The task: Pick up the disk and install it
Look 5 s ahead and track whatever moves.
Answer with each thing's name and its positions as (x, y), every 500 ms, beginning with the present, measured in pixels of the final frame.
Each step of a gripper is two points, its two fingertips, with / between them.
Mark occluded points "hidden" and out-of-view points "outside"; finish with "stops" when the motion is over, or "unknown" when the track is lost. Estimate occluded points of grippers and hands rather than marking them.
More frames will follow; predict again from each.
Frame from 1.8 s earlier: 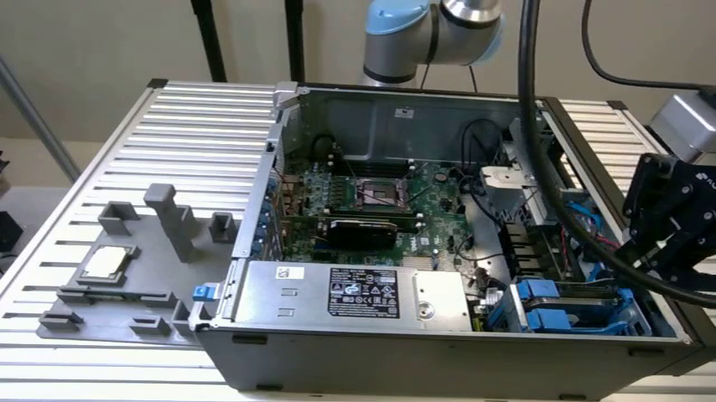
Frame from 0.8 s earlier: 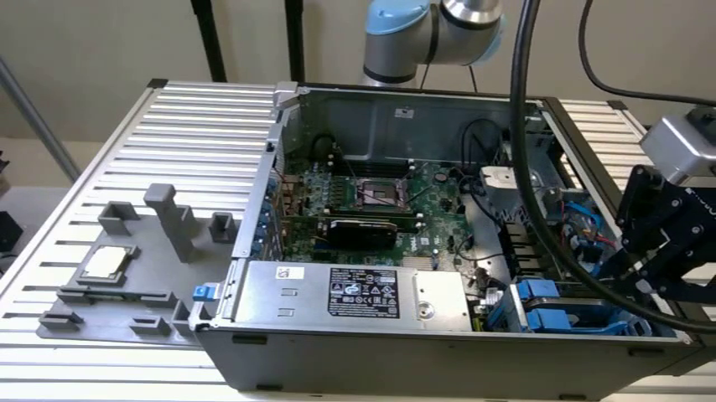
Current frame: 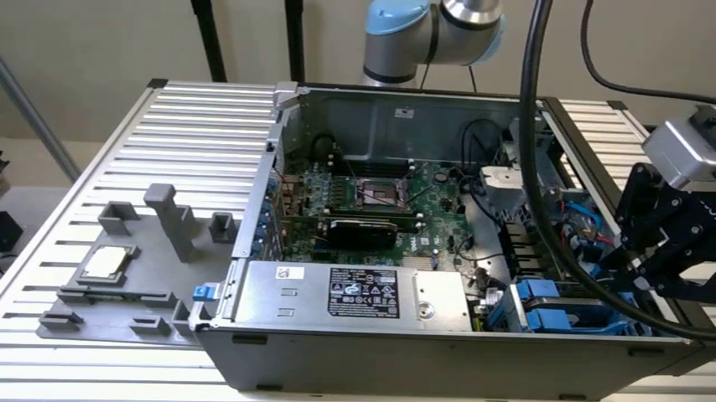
gripper: (603, 231)/(648, 312) (602, 232)/(648, 313) (601, 231)/(648, 312) (601, 231)/(648, 312) (601, 231)/(649, 312) (602, 231)/(650, 311) (616, 273)/(616, 273) (615, 273)/(615, 273) (609, 273)/(609, 273) (596, 273)/(596, 273) (587, 274)/(587, 274)

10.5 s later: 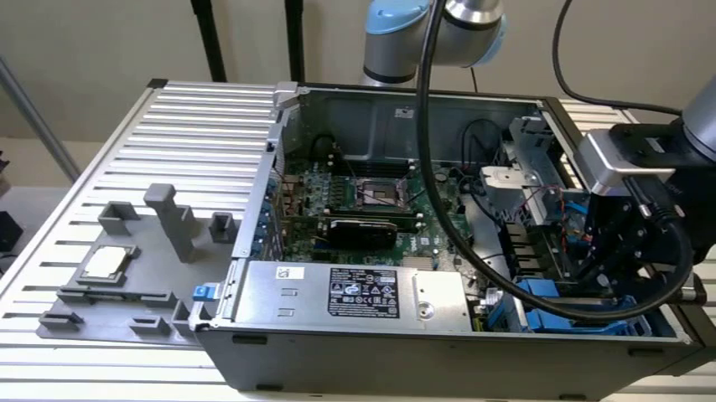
gripper: (586, 279)/(586, 279) (586, 279)/(586, 279) (586, 279)/(586, 279) (585, 279)/(585, 279) (585, 280)/(585, 280) (584, 281)/(584, 281) (584, 282)/(584, 282) (573, 241)/(610, 315) (576, 238)/(613, 313) (576, 235)/(614, 310) (567, 235)/(604, 311)

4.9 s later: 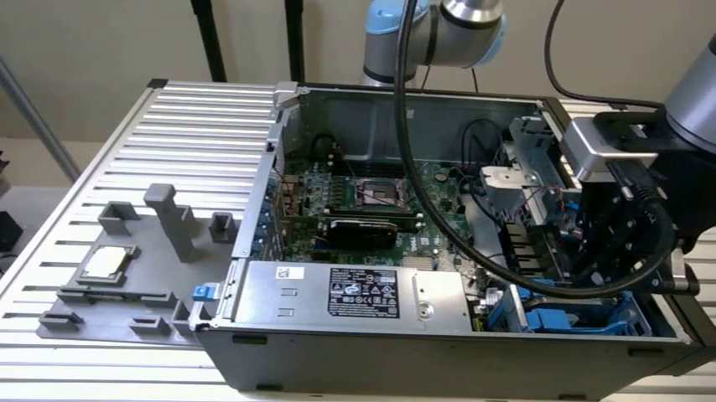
gripper: (569, 235)/(606, 310) (566, 235)/(603, 311) (566, 235)/(603, 310) (566, 235)/(603, 311) (569, 232)/(606, 308) (578, 220)/(618, 297) (587, 209)/(630, 287) (584, 202)/(625, 278) (579, 195)/(619, 268) (580, 201)/(622, 273) (579, 207)/(622, 279)

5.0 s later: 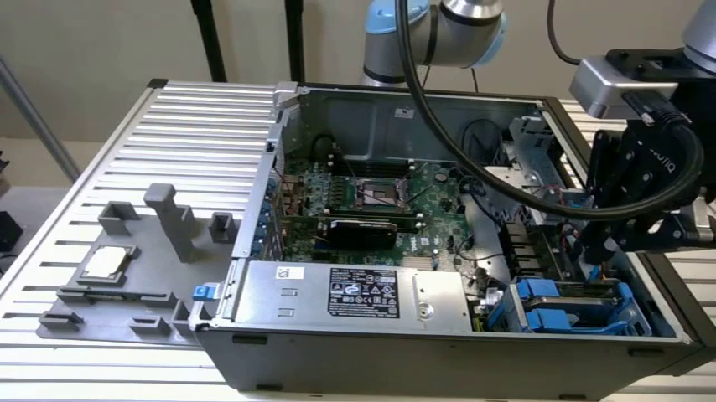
gripper: (579, 207)/(622, 279) (577, 206)/(620, 277) (572, 198)/(614, 266) (574, 200)/(616, 267) (577, 203)/(620, 270) (577, 207)/(620, 275) (576, 211)/(618, 278) (587, 251)/(587, 251) (587, 252)/(587, 252) (580, 255)/(580, 255) (581, 264)/(581, 264)

